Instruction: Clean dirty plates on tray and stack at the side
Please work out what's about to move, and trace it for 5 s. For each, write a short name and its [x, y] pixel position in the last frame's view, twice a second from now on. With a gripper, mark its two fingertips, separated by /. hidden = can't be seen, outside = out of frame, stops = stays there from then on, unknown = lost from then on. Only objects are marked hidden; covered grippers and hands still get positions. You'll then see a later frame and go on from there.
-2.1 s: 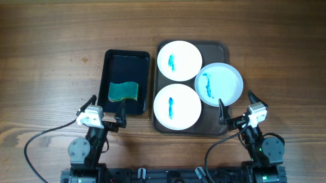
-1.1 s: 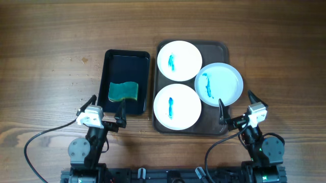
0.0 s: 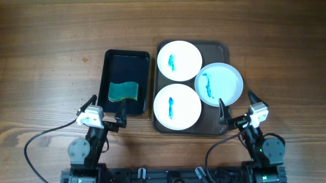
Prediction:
green and yellow sponge: [123, 91] [123, 91] [123, 91] [123, 92] [124, 93] [125, 95] [126, 95] [162, 87] [168, 100] [183, 107] [168, 103]
white plate: [177, 107] [177, 105] [177, 104] [177, 103] [177, 102] [177, 102] [177, 102] [175, 102] [175, 103] [176, 101] [176, 98]
robot's left gripper: [96, 96]/[122, 100] [96, 81]/[122, 82] [108, 79]/[131, 76] [109, 89]/[124, 85] [119, 85]/[129, 83] [115, 90]/[132, 87] [126, 92]/[126, 92] [158, 80]/[158, 80] [162, 96]/[162, 96] [185, 105]/[185, 105] [162, 96]/[162, 96]
robot's right gripper: [221, 99]/[248, 91] [221, 82]/[247, 75] [194, 112]/[206, 112] [201, 99]/[201, 99] [196, 106]/[202, 107] [195, 107]/[203, 108] [195, 106]/[203, 106] [197, 100]/[197, 100] [196, 100]/[197, 100] [199, 101]/[199, 101] [199, 102]/[199, 102]

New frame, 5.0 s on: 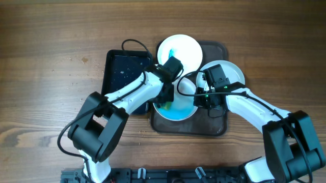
green and yellow sponge: [166, 103] [189, 100] [176, 105] [181, 86] [171, 98] [124, 93] stops
white plate: [176, 99] [182, 95] [182, 94] [181, 94] [181, 94] [180, 93] [169, 80] [136, 55] [136, 41] [156, 40] [177, 38]
pale blue plate: [221, 82] [227, 78] stops
robot's left gripper: [161, 98]/[161, 98] [188, 96]/[188, 96] [171, 105]/[172, 105] [177, 83]/[177, 82] [169, 91]/[170, 91] [117, 94]/[129, 90] [85, 78]/[110, 65] [78, 88]/[103, 75] stops
robot's right gripper: [198, 102]/[198, 102] [204, 100]/[204, 100] [204, 100]/[204, 100] [203, 100]/[204, 100] [203, 100]/[204, 100] [202, 101]/[202, 101] [194, 75]/[194, 75] [155, 42]/[155, 42] [150, 39]/[150, 38] [150, 38]/[150, 38] [158, 52]/[158, 52]

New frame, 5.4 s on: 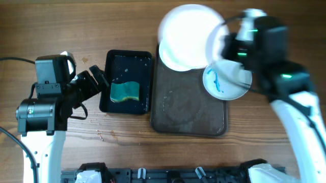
green and yellow sponge: [125, 91] [125, 91] [125, 91] [125, 91] [125, 91] [125, 91] [126, 93] [124, 95] [123, 95] [137, 78] [173, 84]
white plate: [193, 37] [271, 59] [255, 77] [252, 80] stops
pale blue plate: [227, 78] [226, 78] [225, 79] [224, 79] [211, 85] [185, 104] [185, 104] [185, 104] [185, 104] [185, 104] [184, 97]
robot's left gripper: [79, 88]/[104, 74] [79, 88]/[104, 75] [79, 88]/[104, 75] [79, 88]/[104, 75] [79, 88]/[104, 75] [95, 90]/[119, 80] [124, 94]/[127, 93] [116, 92]/[132, 88] [121, 91]/[121, 91] [134, 72]/[134, 72] [171, 78]/[171, 78]
robot's right gripper: [230, 40]/[230, 40] [303, 86]/[303, 86] [264, 94]/[272, 99] [243, 80]/[253, 84] [242, 90]/[242, 90] [209, 97]/[218, 100] [214, 84]/[222, 84] [214, 85]/[222, 86] [215, 90]/[225, 91] [205, 96]/[209, 96] [206, 97]/[206, 97]

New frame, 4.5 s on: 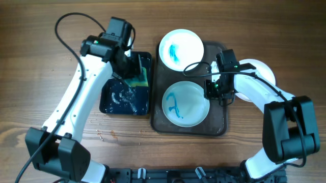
green and yellow sponge: [137, 78] [173, 84] [174, 90] [180, 98] [183, 100] [197, 95] [194, 100] [191, 105] [161, 89] [129, 92] [125, 91]
pale blue plate: [185, 104] [184, 97] [183, 97] [183, 96] [185, 94] [188, 91] [187, 92] [186, 94] [186, 94] [185, 98] [169, 74]
robot's left gripper: [134, 72]/[134, 72] [171, 78]/[171, 78] [169, 86]/[169, 86] [186, 100]/[187, 100] [174, 93]/[174, 93] [197, 89]/[197, 89] [171, 85]/[171, 85] [192, 103]/[192, 103] [159, 82]/[160, 82] [118, 89]/[134, 84] [89, 69]/[113, 57]
robot's right gripper: [205, 96]/[209, 96] [206, 97]/[206, 97] [205, 97]/[205, 97] [206, 98]/[206, 98] [207, 98]/[207, 98] [209, 96]/[209, 97] [208, 96]/[208, 96] [208, 97]/[208, 97] [208, 97]/[208, 97] [206, 100]/[206, 100] [202, 73]/[202, 73]

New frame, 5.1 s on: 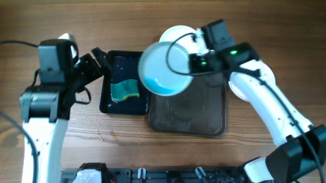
pale blue plate: [166, 69] [135, 54] [134, 45] [135, 41] [155, 41] [187, 41] [221, 64] [249, 82] stops
robot's left gripper: [82, 70]/[106, 56] [81, 79]/[106, 65] stops
robot's right gripper: [191, 65]/[191, 65] [156, 46]/[156, 46] [152, 37]/[153, 37] [152, 36]/[153, 36] [153, 40]/[154, 40] [217, 40]/[217, 40] [267, 83]/[273, 87] [238, 56]/[245, 57] [221, 78]/[221, 78] [224, 75]/[224, 75] [232, 83]/[232, 83]

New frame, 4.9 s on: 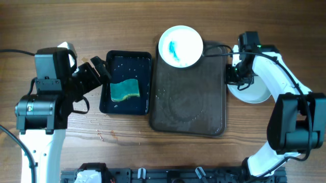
green and yellow sponge: [125, 90] [125, 90] [125, 90] [125, 90] [125, 90] [125, 90] [125, 90] [126, 90] [125, 91] [123, 91] [136, 67]
white plate: [181, 46] [181, 46] [181, 46] [190, 56] [185, 85] [186, 90] stops
robot's left gripper: [81, 79]/[106, 65] [81, 79]/[106, 65] [81, 79]/[106, 65] [81, 79]/[106, 65] [81, 79]/[106, 65] [87, 80]/[112, 66] [114, 90]/[130, 83] [125, 93]/[126, 93] [122, 97]/[129, 94] [123, 91]/[123, 91] [135, 66]/[135, 66]
robot's right gripper: [230, 82]/[230, 82] [199, 50]/[207, 48] [195, 45]/[207, 44] [214, 47]/[214, 47] [208, 92]/[208, 92] [206, 88]/[213, 89] [208, 88]/[216, 88] [208, 90]/[216, 90] [208, 90]/[216, 90] [212, 87]/[225, 88] [204, 90]/[208, 90]

